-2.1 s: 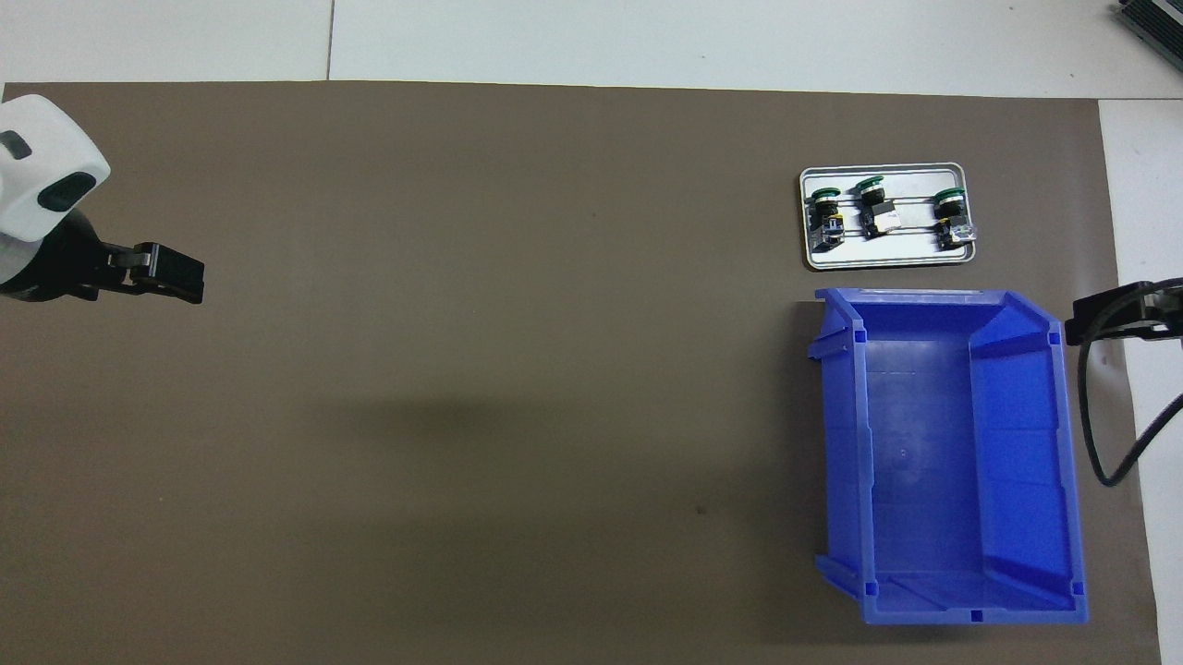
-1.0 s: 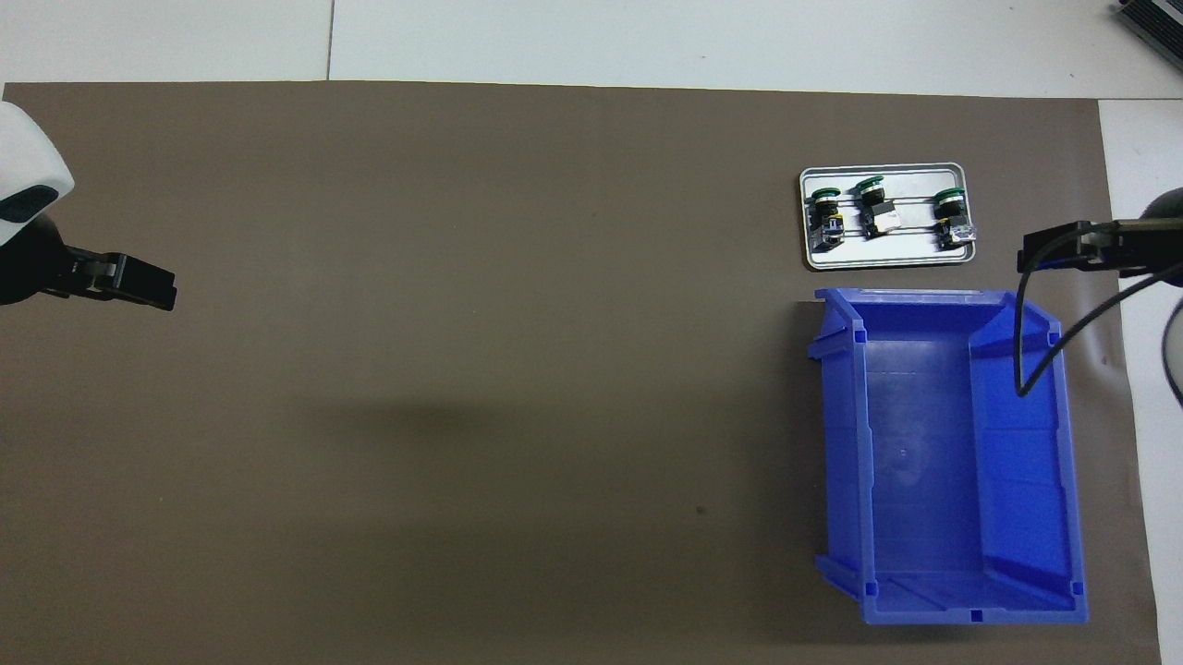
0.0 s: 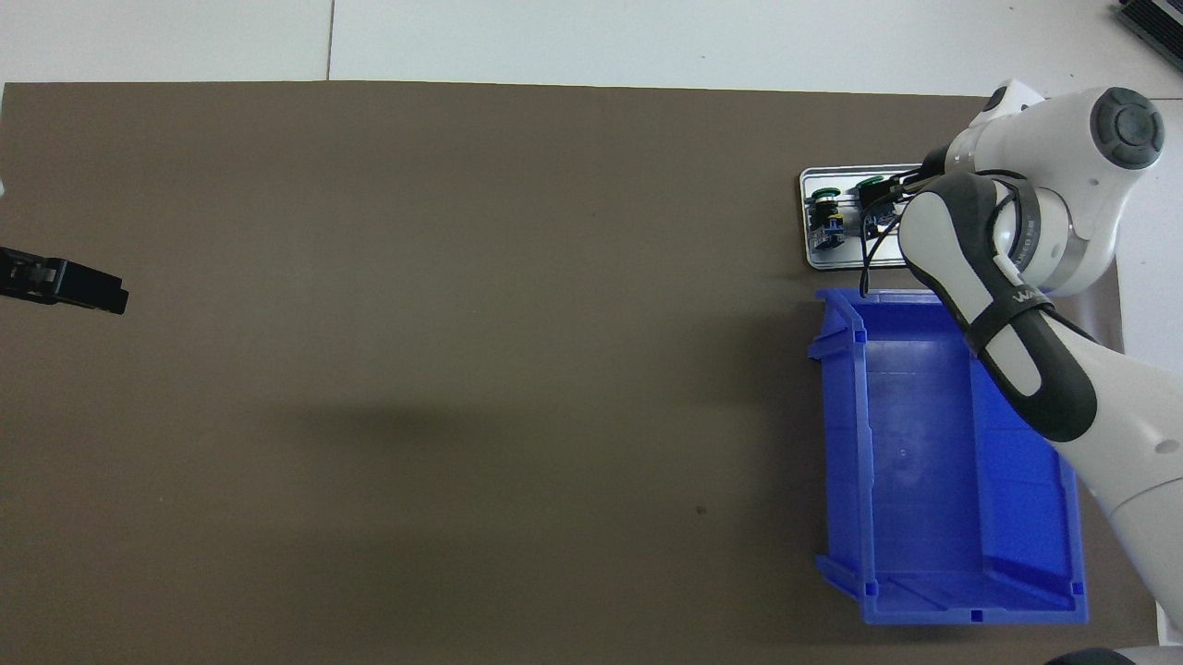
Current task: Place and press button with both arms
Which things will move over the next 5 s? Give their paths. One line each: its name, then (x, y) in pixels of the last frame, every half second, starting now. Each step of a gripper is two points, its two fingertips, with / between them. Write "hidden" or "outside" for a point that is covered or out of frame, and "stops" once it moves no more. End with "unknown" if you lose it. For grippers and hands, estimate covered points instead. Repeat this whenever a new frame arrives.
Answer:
green-capped push button: (876, 205) (876, 205) (882, 194) (913, 178) (852, 172) hidden hidden hidden (473, 355) (463, 368) hidden
robot's left gripper: (114, 299)/(14, 286) (119, 300)/(18, 284) (133, 303)/(33, 284) (122, 303)/(21, 286) (130, 304)/(30, 285) (131, 304)/(31, 286) (133, 322)/(39, 292) (144, 323)/(55, 290) (153, 336)/(70, 297) (162, 337)/(80, 297) (191, 340)/(118, 295)
robot's right gripper: (927, 181)/(868, 198) (909, 202)/(866, 219) (899, 203)/(875, 212) (928, 181)/(900, 177) (887, 181)/(864, 158) (688, 253)/(678, 222) (556, 329)/(553, 301) (486, 354)/(485, 325) (470, 382)/(469, 354) (464, 403)/(457, 357) (496, 380)/(477, 311)

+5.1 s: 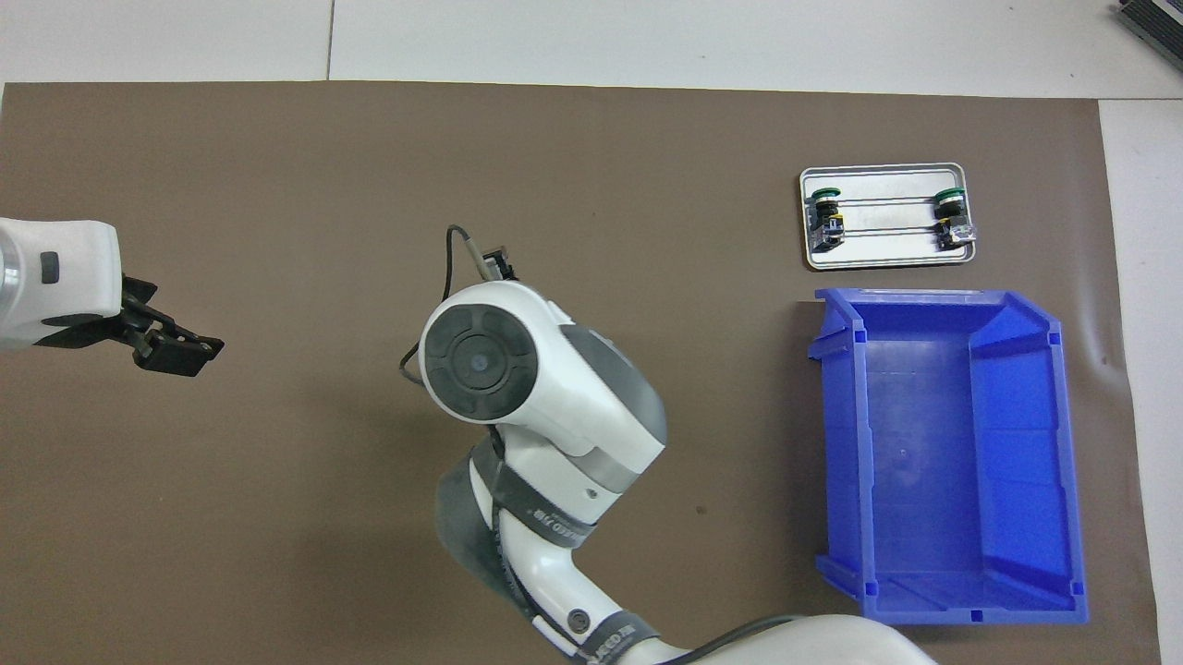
robot's left gripper: (205, 343)/(139, 293) (328, 356)/(284, 290) (408, 340)/(375, 273) (458, 359)/(437, 294) (458, 384)/(439, 322) (459, 391)/(440, 330) (482, 395)/(460, 336) (482, 401)/(460, 343) (492, 400)/(472, 342) stops
robot's right gripper: (533, 356)/(508, 285) (733, 280)/(680, 218) (956, 254)/(875, 206) (1136, 275)/(1031, 246) outside/(1108, 302) outside/(1074, 323) (1173, 336)/(1060, 329) (1151, 336)/(1043, 328) stops

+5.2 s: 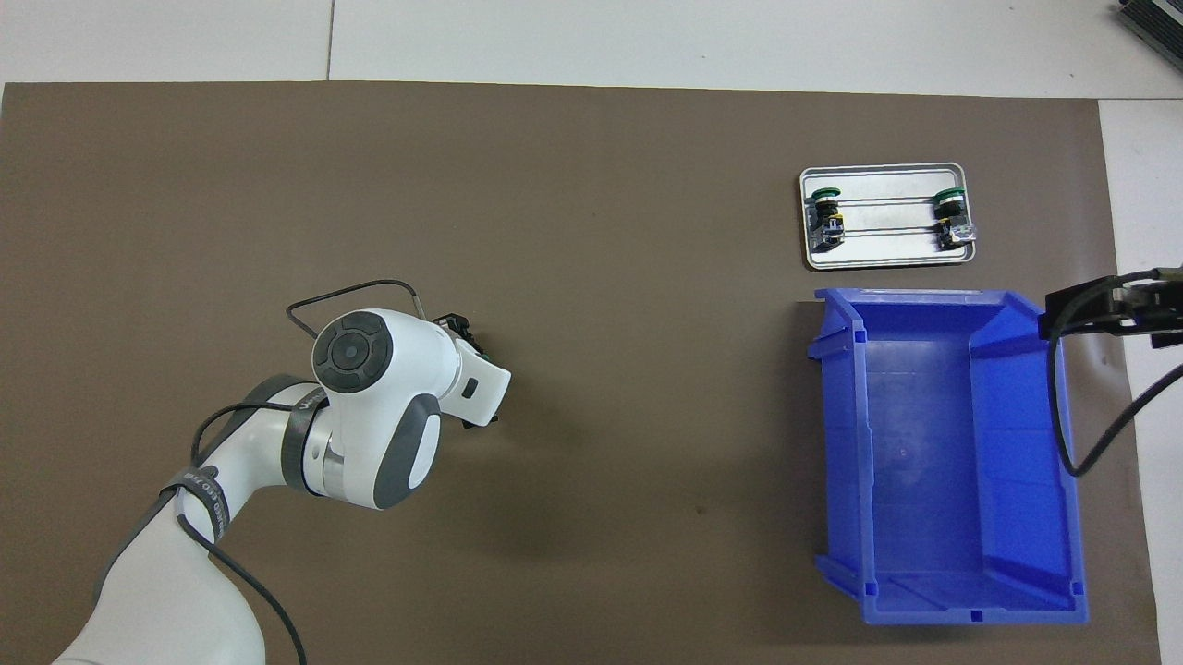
green-capped push button: hidden hidden hidden hidden (447, 338) (424, 335) (421, 354) (418, 375) (420, 393) (431, 407) (438, 418)
robot's left gripper: (489, 389)/(477, 352) (486, 378)/(479, 358) (484, 362)/(481, 353) (473, 343)/(470, 337) (466, 338)/(463, 333) (443, 334)/(441, 328) (432, 357)/(430, 343) (447, 386)/(445, 369) (450, 400)/(449, 383) (461, 414)/(460, 395) (457, 421)/(454, 384)

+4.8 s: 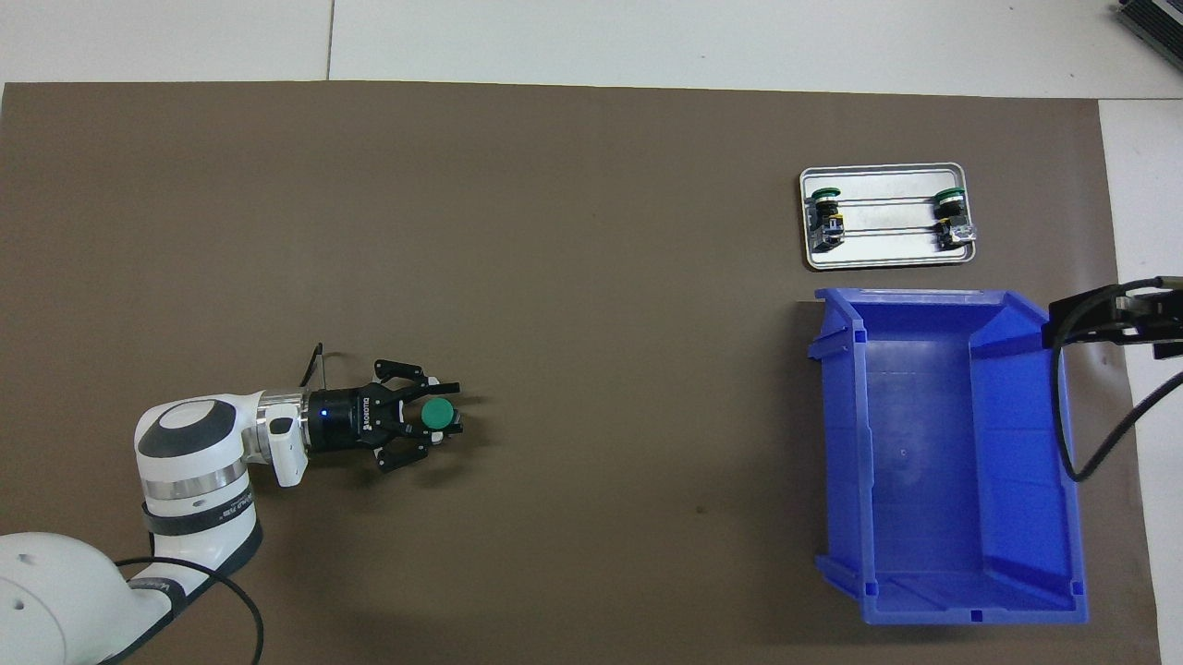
robot's left gripper: (459, 419)/(456, 388) (455, 428)/(451, 381) (453, 445)/(449, 388) (444, 447)/(439, 384) (382, 458)/(381, 395) (275, 417)/(288, 357) (280, 355)/(282, 307) (380, 378)/(345, 350) (433, 407)/(433, 407) stops

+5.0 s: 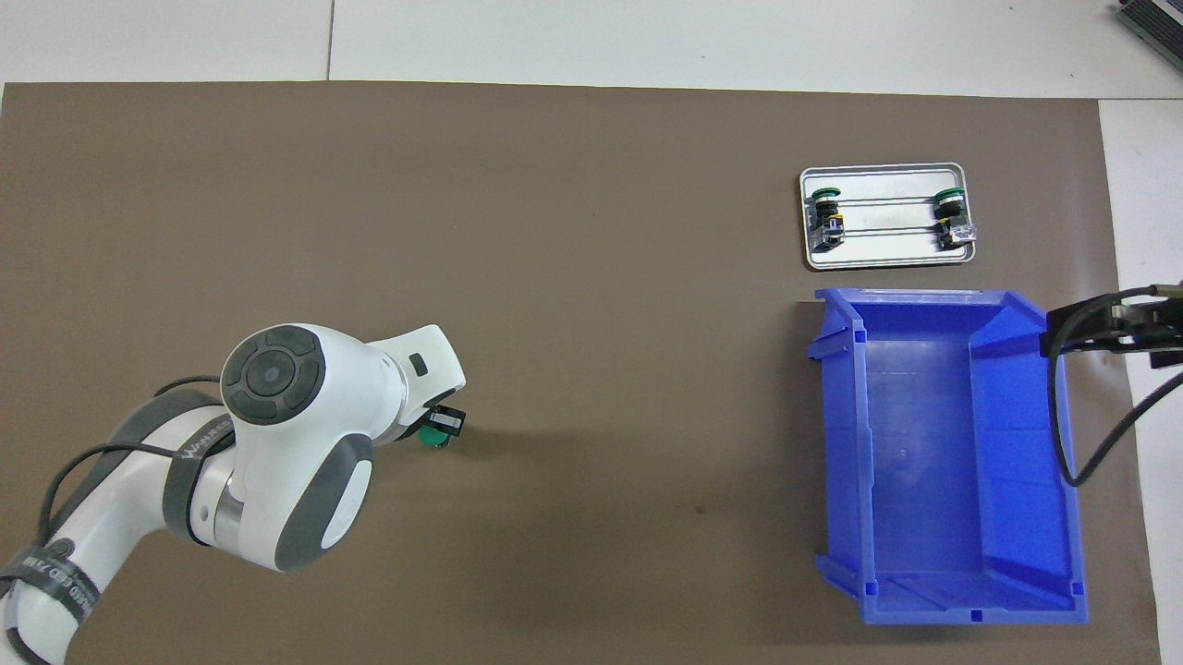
robot's left gripper: (430, 414)/(429, 414) (429, 415)/(428, 415) (429, 415)/(428, 414) (431, 412)/(430, 411) (396, 353)/(385, 351) (230, 276)/(165, 276) (199, 279)/(116, 272) (187, 292)/(100, 284) (187, 292)/(92, 283) (185, 290)/(87, 282) (159, 278)/(58, 271)
robot's right gripper: (1154, 363)/(1048, 353) (1161, 369)/(1055, 358) (1160, 371)/(1054, 359) (1160, 371)/(1054, 360) (1161, 371)/(1055, 360) (1149, 369)/(1043, 360) (960, 355)/(860, 345) (684, 390)/(600, 362) (527, 413)/(458, 386) (491, 427)/(424, 405) (488, 445)/(425, 427)

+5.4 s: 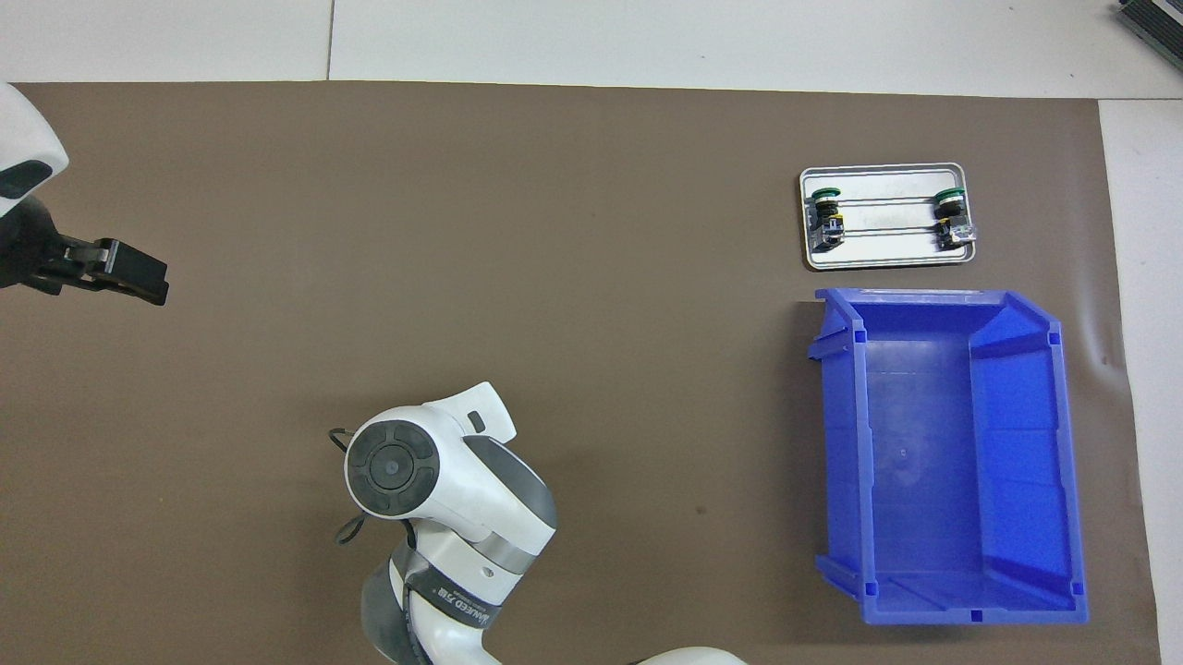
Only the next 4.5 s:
green-capped push button: hidden hidden hidden hidden hidden hidden (878, 300) (973, 351) (942, 376) (932, 399)
robot's left gripper: (152, 287)/(51, 278) (158, 289)/(64, 285) (173, 276)/(83, 273) (172, 275)/(78, 272) (188, 275)/(94, 270) (198, 277)/(104, 270) (209, 290)/(114, 280) (207, 289)/(110, 288) (191, 298)/(92, 295) (189, 300)/(90, 294)
robot's right gripper: (483, 449)/(427, 434) (477, 428)/(422, 415) (467, 431)/(433, 424) (466, 423)/(442, 418) (516, 376)/(490, 366) (733, 295)/(703, 285) (969, 304)/(938, 298) (975, 350)/(949, 345) (943, 383)/(919, 379) (952, 390)/(907, 382)

